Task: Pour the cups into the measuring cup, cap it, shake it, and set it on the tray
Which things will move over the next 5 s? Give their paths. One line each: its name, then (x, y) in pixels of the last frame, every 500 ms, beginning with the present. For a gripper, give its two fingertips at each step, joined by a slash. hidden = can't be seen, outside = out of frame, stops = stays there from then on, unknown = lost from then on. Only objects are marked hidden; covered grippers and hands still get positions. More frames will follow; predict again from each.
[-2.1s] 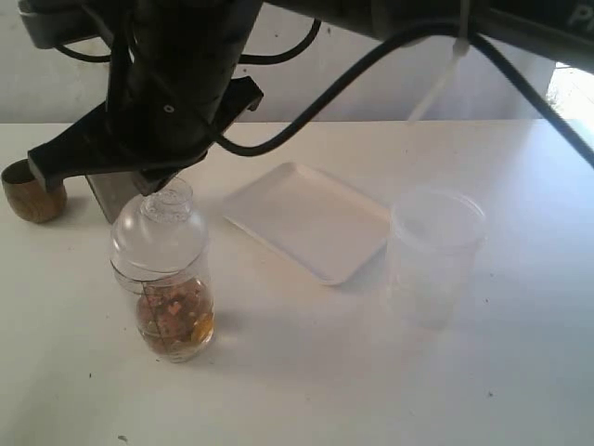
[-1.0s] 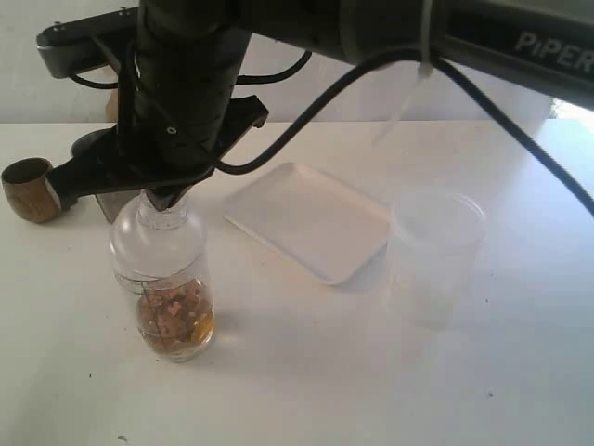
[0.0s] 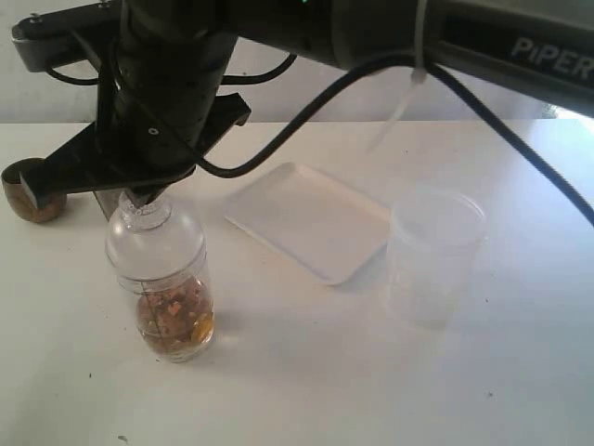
robot's right gripper: (137, 195)/(138, 195) (141, 191)/(141, 191) (141, 191)/(141, 191) (132, 167)/(132, 167) (138, 194)/(138, 194) (147, 211)/(147, 211) (143, 213)/(143, 213) (142, 213)/(143, 212) (127, 202)/(143, 194) (116, 145)/(160, 124) (81, 167)/(187, 105)

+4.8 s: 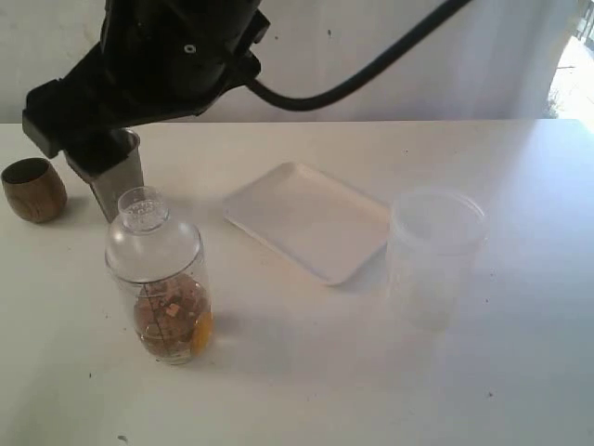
robot's right gripper: (88, 169)/(188, 111) (63, 168)/(176, 106) (19, 171)/(144, 98) (87, 277)/(189, 194) (140, 326)/(231, 251) (143, 342)/(225, 274) (123, 324)/(205, 266) (116, 300)/(200, 254) (116, 300)/(200, 254) (118, 314)/(199, 267) (117, 298)/(187, 258)

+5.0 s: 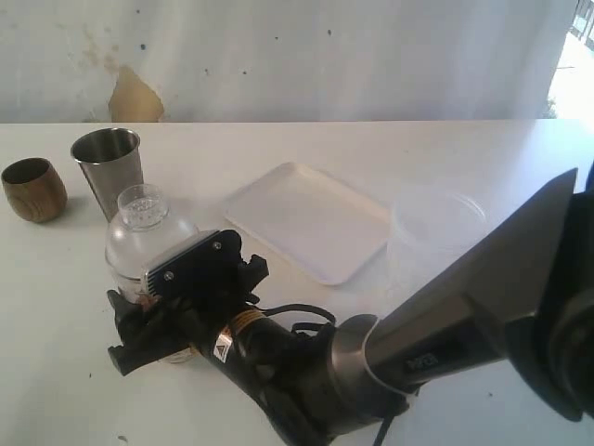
clear measuring shaker with domed lid: (160, 276) (140, 238) (201, 160) (207, 158) (210, 151) (211, 135) (230, 125) (268, 108) (466, 5) (532, 96) (553, 116)
robot's right gripper: (117, 298)/(187, 258) (100, 280)/(174, 236) (143, 183)/(228, 155) (152, 161)/(237, 132) (167, 157)/(251, 145) (146, 165)/(232, 140) (158, 143)/(245, 123) (208, 128)/(290, 106) outside (529, 162)/outside (517, 104)/outside

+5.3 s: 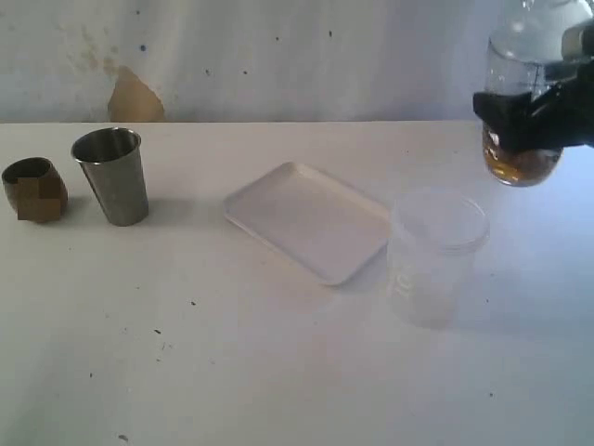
clear measuring shaker with domed lid: (533, 79) (556, 147) (541, 169) (542, 166) (544, 163) (543, 165) (543, 152) (543, 148) (542, 147) (537, 147) (529, 149)
robot's right gripper: (483, 101)/(547, 73) (507, 167)/(558, 133) (501, 196)/(543, 149) (512, 193)/(550, 135) (515, 199)/(549, 139) (514, 201)/(540, 136) (515, 179)/(535, 108) (526, 177)/(533, 106) (528, 177)/(522, 109) (528, 166)/(521, 97) (518, 167)/(502, 101)

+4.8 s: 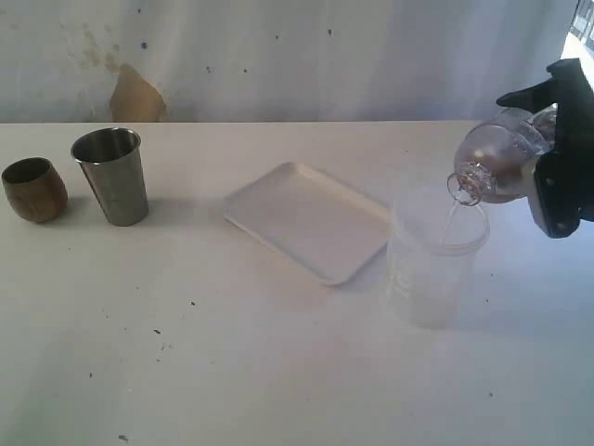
clear measuring shaker with domed lid: (529, 149) (531, 145) (531, 134) (527, 124) (527, 122) (525, 119) (524, 119) (524, 119) (527, 115) (522, 110) (519, 107)
robot's right gripper: (519, 166)/(504, 100) (522, 158)/(506, 93) (529, 154)/(511, 89) (528, 141)/(507, 77) (528, 139)/(506, 75) (523, 137)/(502, 73) (523, 136)/(502, 72) (523, 136)/(502, 72) (525, 135)/(500, 74) (521, 126)/(492, 70) (516, 123)/(487, 67)

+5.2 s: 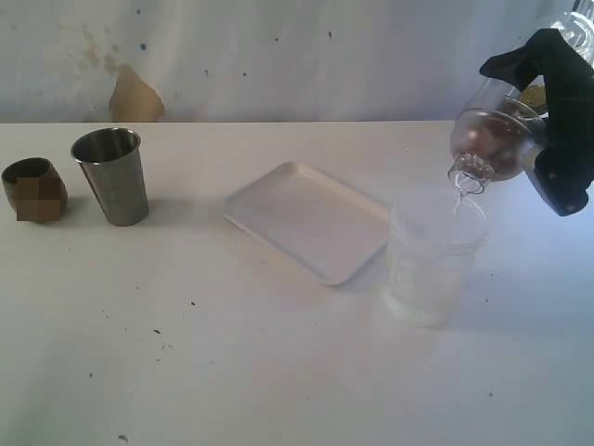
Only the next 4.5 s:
clear measuring shaker with domed lid: (519, 107) (522, 108) (524, 108) (522, 106) (507, 106) (500, 101) (493, 98) stops
robot's right gripper: (516, 123)/(487, 67) (522, 125)/(491, 70) (526, 124)/(492, 73) (518, 124)/(493, 65) (504, 126)/(475, 69) (485, 113)/(455, 61) (487, 112)/(452, 66) stops

